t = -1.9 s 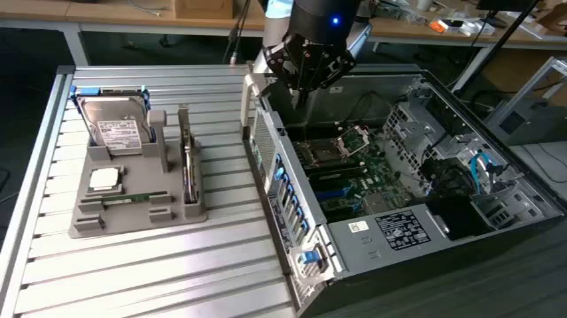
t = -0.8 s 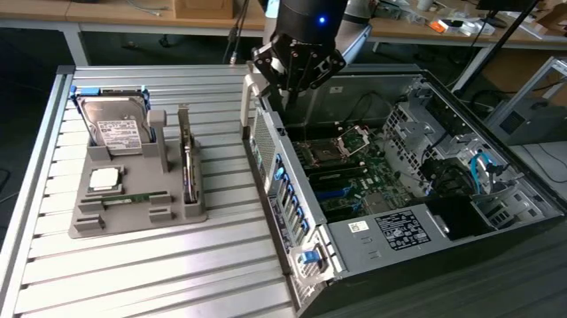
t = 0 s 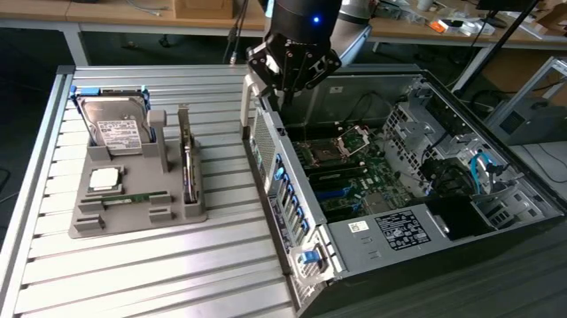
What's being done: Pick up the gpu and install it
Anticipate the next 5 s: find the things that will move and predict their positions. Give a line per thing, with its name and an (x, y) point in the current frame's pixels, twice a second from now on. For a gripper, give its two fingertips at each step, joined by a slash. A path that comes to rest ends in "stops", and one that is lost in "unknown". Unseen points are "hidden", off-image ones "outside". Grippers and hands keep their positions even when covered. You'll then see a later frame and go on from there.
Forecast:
gripper: (284, 106)/(284, 106) (280, 106)/(280, 106) (277, 106)/(277, 106) (275, 106)/(275, 106) (272, 107)/(272, 107) (271, 107)/(270, 107) (268, 107)/(268, 107) (266, 107)/(266, 107) (264, 107)/(264, 107) stops

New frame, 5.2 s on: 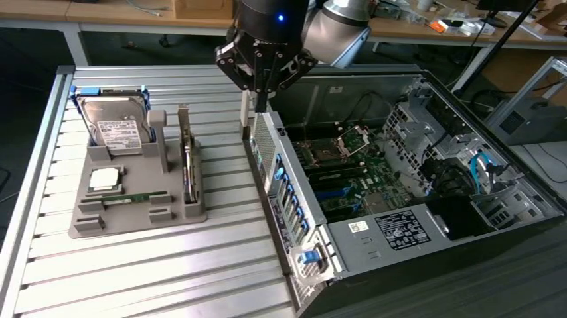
gripper: (260, 107)/(259, 107) (258, 107)/(258, 107) (257, 107)/(256, 107) (256, 108)/(255, 108) (254, 108)/(254, 108) (253, 108)/(253, 108) (252, 108)/(251, 108) (250, 108)/(250, 108) stops

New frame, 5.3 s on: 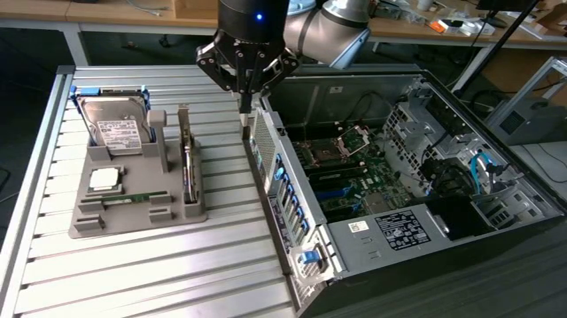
gripper: (245, 108)/(245, 108) (243, 108)/(243, 108) (242, 108)/(241, 108) (241, 108)/(240, 108) (240, 108)/(239, 108) (239, 109)/(238, 109) (237, 109)/(237, 109) (236, 109)/(235, 109) (234, 109)/(233, 109) stops

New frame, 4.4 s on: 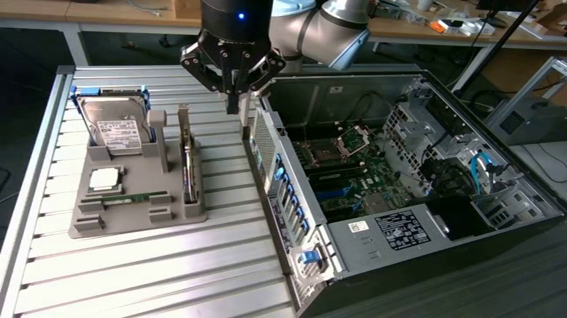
gripper: (233, 109)/(232, 109) (231, 109)/(230, 109) (227, 109)/(227, 109) (225, 109)/(224, 109) (221, 110)/(221, 110) (218, 110)/(217, 110) (213, 110)/(213, 110) (210, 110)/(210, 110) (208, 110)/(208, 110) (205, 111)/(205, 111) (201, 111)/(201, 111)

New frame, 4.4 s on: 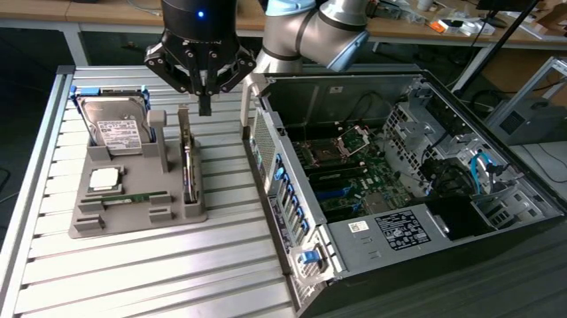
gripper: (206, 111)/(205, 111) (202, 111)/(202, 111) (197, 111)/(197, 111) (191, 111)/(190, 111) (187, 112)/(186, 112) (187, 112)/(186, 112) (187, 112)/(186, 112) (187, 112)/(186, 112) (198, 111)/(174, 112) stops

